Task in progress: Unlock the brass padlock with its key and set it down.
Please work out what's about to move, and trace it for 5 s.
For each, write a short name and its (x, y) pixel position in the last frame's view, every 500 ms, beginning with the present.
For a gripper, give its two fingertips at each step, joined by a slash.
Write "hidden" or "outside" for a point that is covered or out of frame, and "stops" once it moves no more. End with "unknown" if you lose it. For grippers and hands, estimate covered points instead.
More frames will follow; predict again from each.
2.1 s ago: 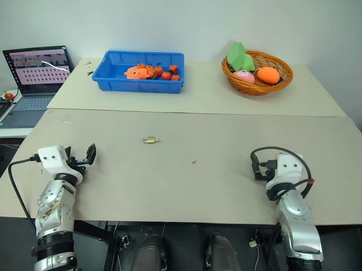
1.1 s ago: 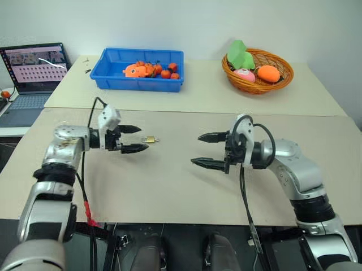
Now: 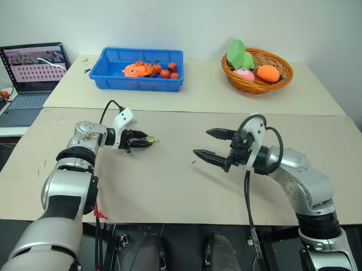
brass padlock: (149, 139) (150, 139) (148, 151) (146, 164) (145, 171) (149, 152) (156, 149) (155, 156) (154, 157) stops
small silver key: (156, 139) (157, 137) (157, 150) (155, 163) (154, 170) (159, 152) (166, 149) (165, 157) (164, 159) stops
left gripper: (149, 136)/(153, 143) (148, 136)/(152, 143) (148, 148)/(150, 155) (146, 160)/(148, 168) (145, 167)/(147, 176) (149, 148)/(150, 158) (157, 145)/(157, 155) (156, 151)/(156, 161) (155, 153)/(155, 163) stops
right gripper: (206, 132)/(193, 151) (208, 130)/(194, 148) (206, 127)/(192, 144) (204, 127)/(190, 145) (204, 131)/(190, 150) (198, 123)/(192, 145) (170, 151)/(173, 167) (165, 152)/(169, 166) (163, 152)/(167, 163) (165, 156)/(167, 161) (165, 157)/(166, 161)

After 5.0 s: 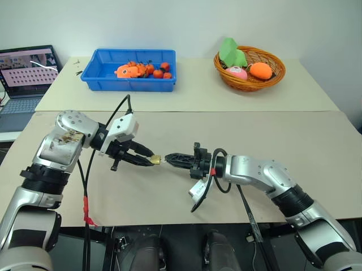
right gripper: (165, 157)/(166, 161) (165, 158)/(165, 161) (164, 159)/(164, 162) (164, 159)/(163, 162) (164, 159)/(163, 162) (164, 155)/(163, 162) (163, 149)/(163, 162) (161, 149)/(164, 160) (159, 152)/(162, 161) (160, 154)/(161, 160) (159, 154)/(159, 158)

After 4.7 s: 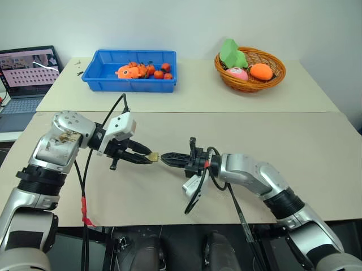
right gripper: (161, 156)/(161, 159) (157, 153)/(158, 156) (157, 154)/(157, 157) (157, 154)/(157, 158) (157, 155)/(157, 158) (157, 156)/(157, 159) (157, 152)/(157, 155) (158, 143)/(157, 157) (170, 145)/(170, 157) (168, 141)/(168, 152) (174, 139)/(175, 150)

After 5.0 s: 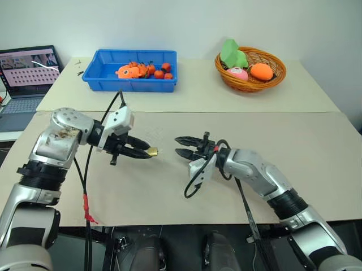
brass padlock: (150, 151) (143, 170) (145, 171) (146, 170) (146, 170) (147, 169) (148, 154) (152, 136) (151, 141) (150, 147) (149, 147)
small silver key: (160, 151) (152, 171) (154, 172) (155, 171) (155, 171) (156, 169) (157, 155) (160, 138) (160, 143) (159, 149) (158, 149)
left gripper: (150, 147)/(152, 157) (144, 165)/(144, 174) (146, 166)/(147, 176) (149, 161)/(150, 176) (153, 156)/(154, 177) (153, 161)/(153, 174) (154, 151)/(154, 159) (158, 133)/(157, 143) (158, 139)/(157, 148) (158, 144)/(156, 153) (156, 144)/(155, 153)
right gripper: (174, 139)/(175, 150) (192, 120)/(184, 131) (180, 156)/(174, 164) (182, 153)/(175, 161) (183, 150)/(176, 158) (186, 144)/(179, 152) (183, 138)/(178, 148) (166, 133)/(167, 143) (162, 136)/(164, 146) (159, 139)/(162, 148) (159, 141)/(162, 150)

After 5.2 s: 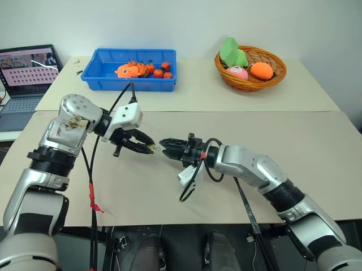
brass padlock: (149, 147) (152, 147) (151, 145) (149, 142) (149, 141) (148, 141) (150, 143) (151, 144) (151, 144) (155, 143) (159, 142)
small silver key: (158, 149) (161, 150) (160, 147) (158, 143) (157, 142) (157, 143) (159, 144) (160, 145) (159, 147) (163, 146) (167, 146)
left gripper: (155, 144)/(154, 153) (158, 144)/(157, 153) (157, 143)/(156, 152) (156, 139)/(155, 148) (156, 138)/(154, 147) (155, 138)/(154, 147) (157, 139)/(157, 148) (158, 141)/(157, 150) (157, 141)/(156, 150) (161, 140)/(160, 149) (165, 138)/(164, 148)
right gripper: (159, 142)/(162, 151) (158, 145)/(161, 153) (160, 146)/(160, 150) (157, 142)/(158, 145) (157, 140)/(156, 143) (156, 141)/(156, 144) (150, 137)/(149, 140) (168, 131)/(166, 134) (190, 134)/(188, 139) (176, 136)/(175, 144) (161, 138)/(162, 150)

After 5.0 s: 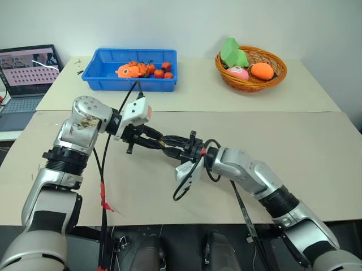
brass padlock: (159, 142) (159, 142) (160, 143) (158, 140) (158, 133) (159, 126) (162, 129) (163, 132) (162, 133) (163, 134) (162, 132)
left gripper: (165, 138)/(164, 148) (166, 138)/(165, 148) (167, 139)/(165, 148) (164, 133)/(160, 144) (160, 129)/(156, 133) (157, 126)/(152, 123) (158, 129)/(156, 126) (164, 130)/(166, 126) (165, 126)/(168, 123) (151, 126)/(154, 124) (153, 128)/(156, 126)
right gripper: (161, 138)/(162, 150) (158, 140)/(161, 150) (158, 140)/(160, 148) (157, 138)/(159, 144) (160, 131)/(161, 137) (164, 125)/(163, 130) (166, 128)/(166, 133) (166, 129)/(166, 135) (164, 129)/(165, 134) (166, 132)/(166, 137) (166, 128)/(165, 134)

